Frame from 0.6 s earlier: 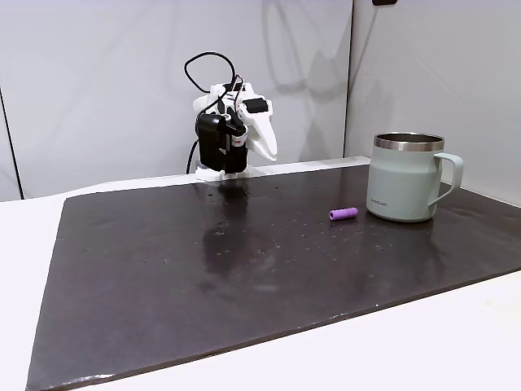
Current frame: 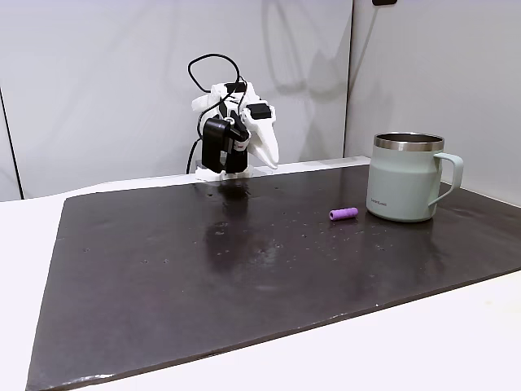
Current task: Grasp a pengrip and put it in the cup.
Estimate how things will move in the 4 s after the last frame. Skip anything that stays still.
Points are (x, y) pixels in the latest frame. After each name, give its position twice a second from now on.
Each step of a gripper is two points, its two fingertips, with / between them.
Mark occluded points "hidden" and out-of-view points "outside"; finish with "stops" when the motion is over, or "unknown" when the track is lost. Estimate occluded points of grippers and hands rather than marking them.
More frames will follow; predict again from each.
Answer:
purple pen grip: (344, 214) (344, 214) (344, 214) (344, 214) (344, 214) (335, 209) (343, 166) (356, 113) (364, 81)
white robot gripper: (277, 164)/(274, 169) (297, 147)/(291, 152) (317, 130)/(308, 136) (335, 163)/(323, 162) (352, 209)/(337, 200) (344, 211)/(336, 204) (352, 168)/(345, 163) (365, 113)/(356, 111) (372, 81)/(363, 80)

